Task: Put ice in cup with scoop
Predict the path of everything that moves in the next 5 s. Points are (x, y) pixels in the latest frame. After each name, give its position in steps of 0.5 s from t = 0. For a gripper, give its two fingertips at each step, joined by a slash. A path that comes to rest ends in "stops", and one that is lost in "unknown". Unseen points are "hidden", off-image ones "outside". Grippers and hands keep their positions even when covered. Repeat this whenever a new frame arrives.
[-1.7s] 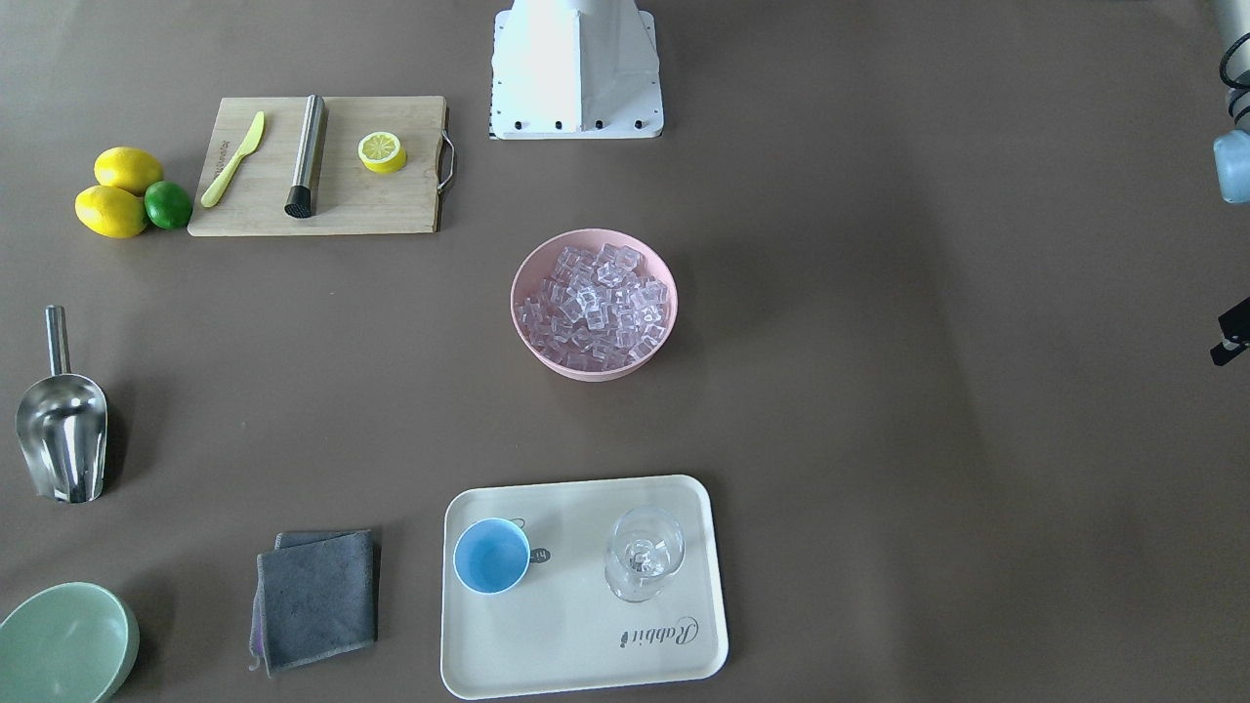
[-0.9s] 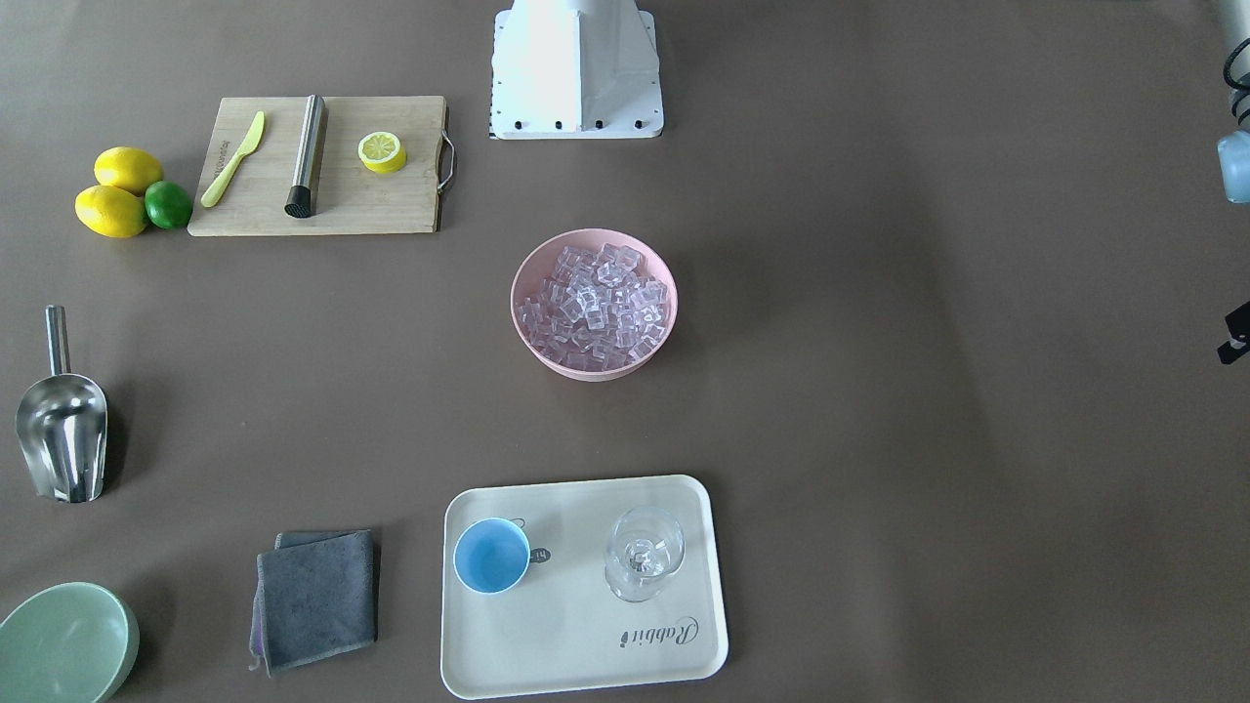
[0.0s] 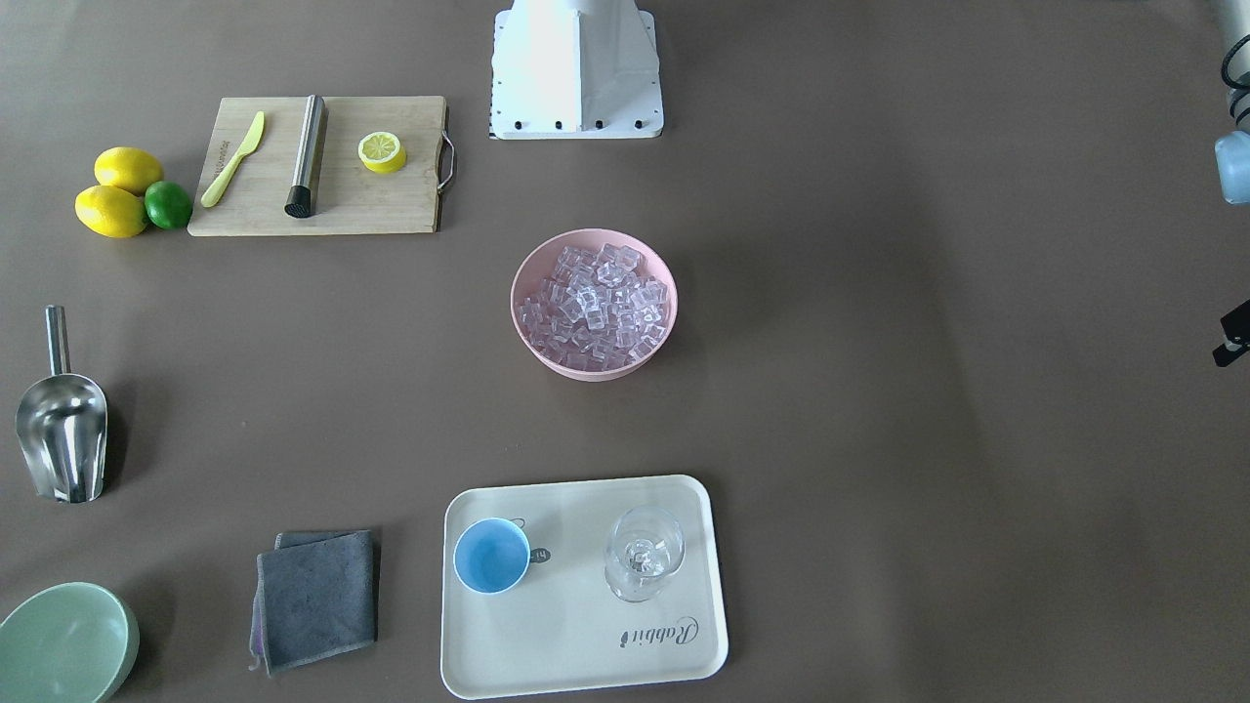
metal scoop: (62, 416) (62, 416) (62, 416) (63, 416) (69, 412) (75, 409) (83, 402) (102, 378) (120, 353) (279, 326) (425, 301)
robot's left gripper: outside/(1221, 359) outside/(1184, 362) (1202, 384)/(1126, 358) (1154, 383)/(1080, 351) (1039, 370)/(976, 328) (953, 374)/(896, 325) (865, 367)/(815, 311) (796, 344)/(769, 283) (716, 314)/(705, 254) (685, 326)/(681, 268) (679, 337)/(674, 281)
robot's right gripper: outside outside (33, 287)/outside (67, 317)/outside (87, 336)/(16, 350) (97, 338)/(48, 349) (97, 326)/(81, 331) (75, 289)/(56, 298) (64, 269)/(43, 278) (217, 265)/(201, 278) (343, 236)/(333, 250)

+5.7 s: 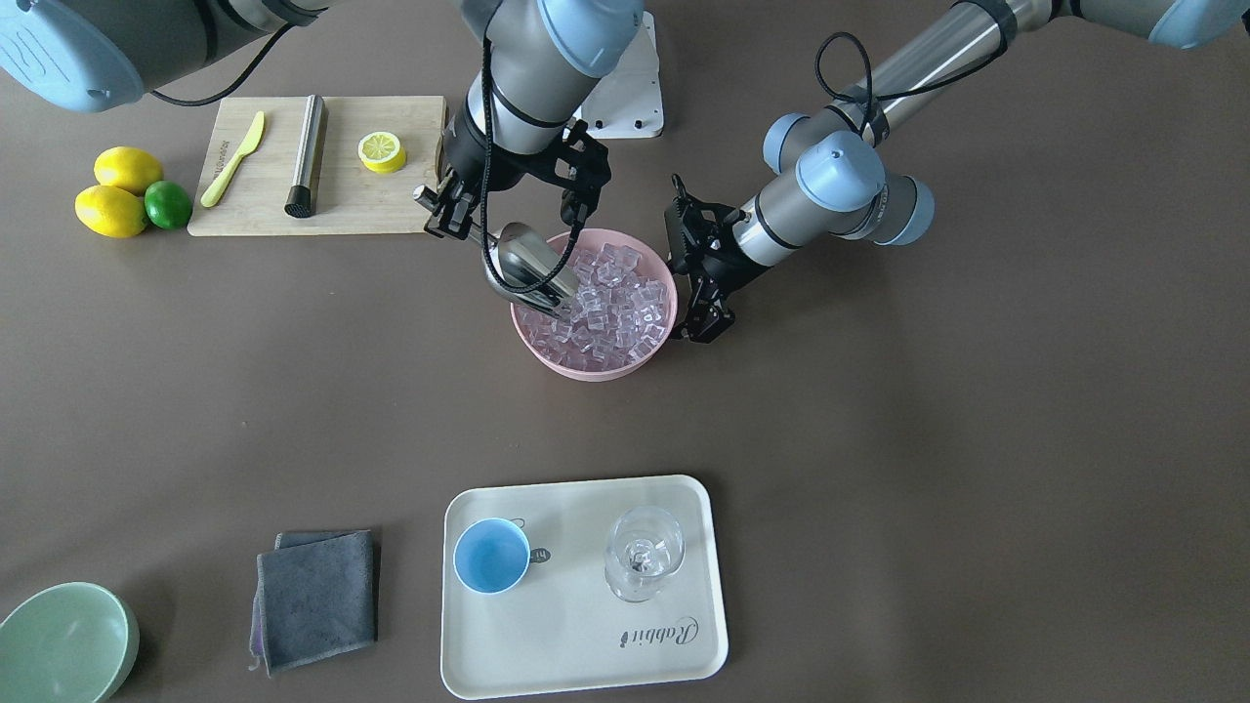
metal scoop: (527, 268) (511, 257) (494, 247) (519, 273) (532, 288) (540, 299) (548, 307) (555, 313) (563, 318) (566, 312) (564, 307)
robot's right gripper: (437, 216)/(432, 231) (427, 187)/(423, 202) (410, 184)/(407, 199) (441, 217)/(437, 232) (461, 240)/(457, 253) (458, 253)/(453, 265) (465, 273)/(460, 285) (466, 284)/(460, 295) (481, 279)/(474, 290) (486, 267)/(478, 278) (490, 271)/(481, 282)

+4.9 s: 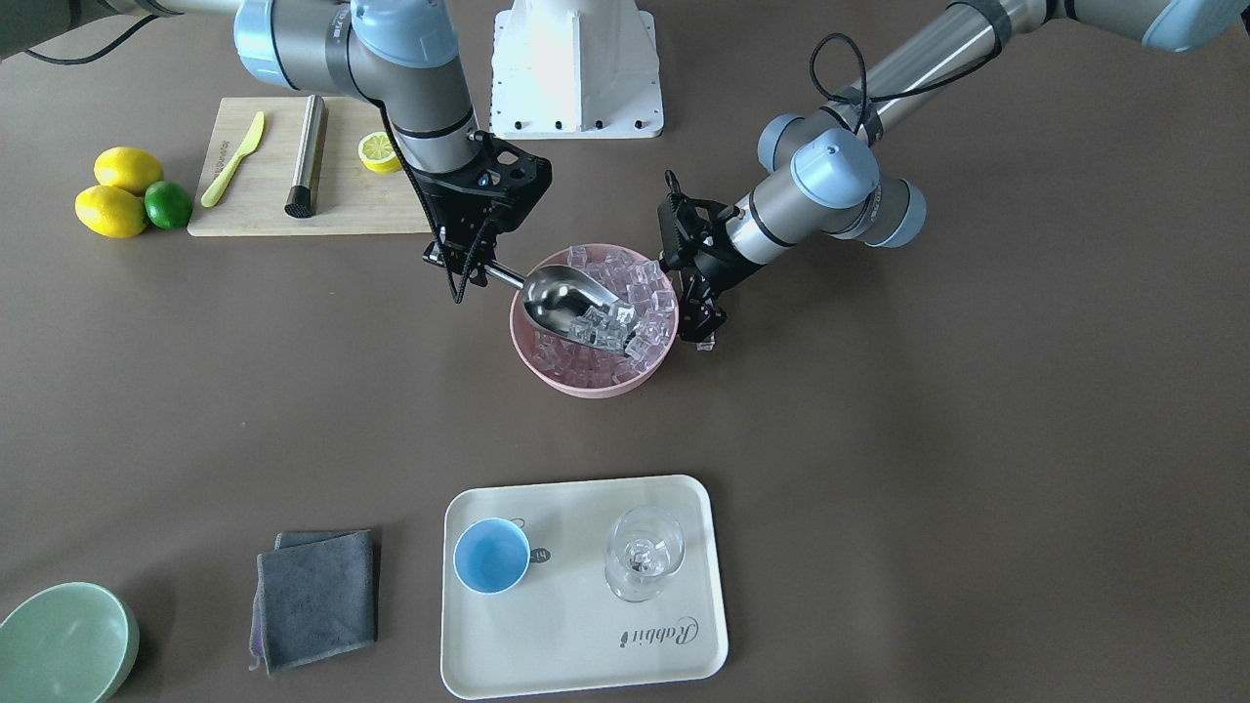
metal scoop: (568, 307) (545, 311) (521, 315) (492, 357) (460, 424) (435, 477) (434, 480) (433, 482) (392, 474) (254, 437) (117, 400)
robot's left gripper: (659, 337)/(651, 280) (661, 337)/(653, 280) (667, 337)/(658, 280) (682, 339)/(673, 283) (706, 349)/(694, 292) (724, 324)/(704, 264) (790, 296)/(752, 238) (992, 281)/(921, 232) outside/(1232, 258) outside outside
robot's right gripper: (489, 270)/(481, 282) (491, 261)/(482, 273) (481, 247)/(470, 258) (416, 285)/(401, 295) (387, 327)/(370, 337) (383, 375)/(366, 386) (377, 373)/(360, 385) (361, 372)/(344, 386) (347, 378)/(330, 392) (251, 342)/(231, 352) (137, 292)/(116, 295)

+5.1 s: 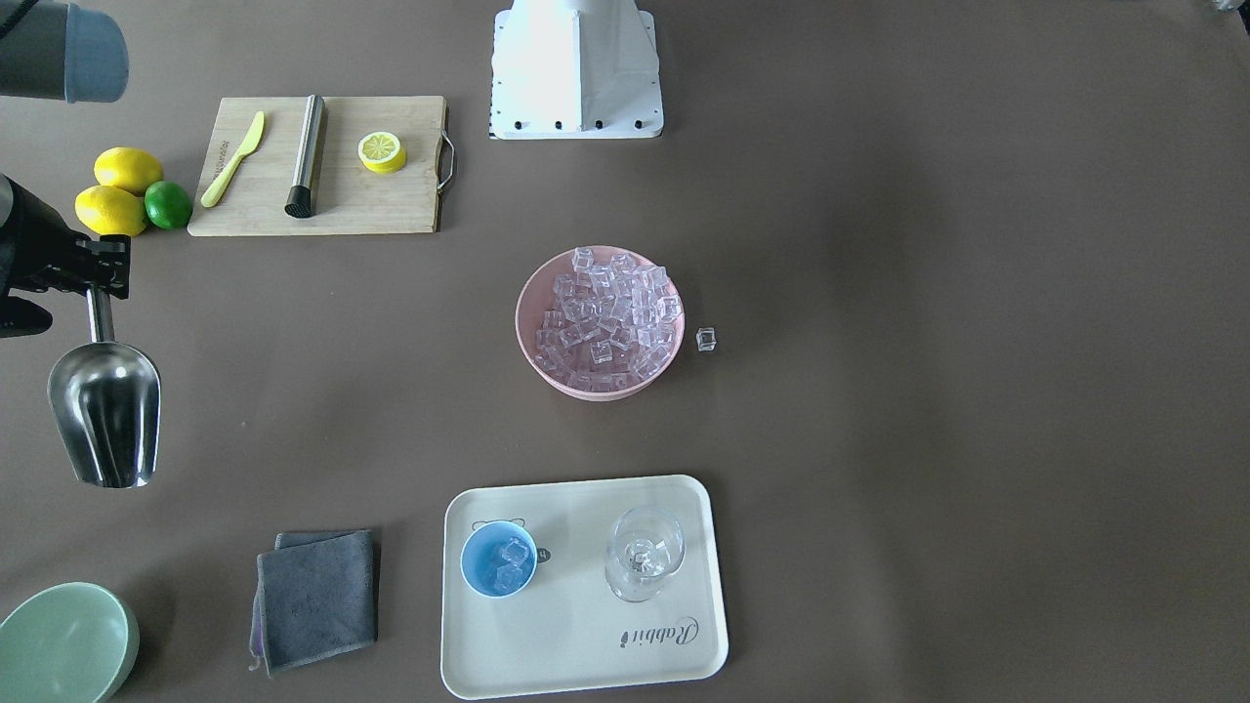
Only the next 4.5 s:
metal scoop: (103, 396) (34, 367) (17, 364) stops
robot's left gripper: outside outside outside outside outside outside/(1236, 253) stops
robot's right gripper: (128, 290)/(107, 292) (61, 272)/(43, 273) (38, 277)/(21, 277) (44, 274)/(0, 275) (2, 263)/outside outside outside stops

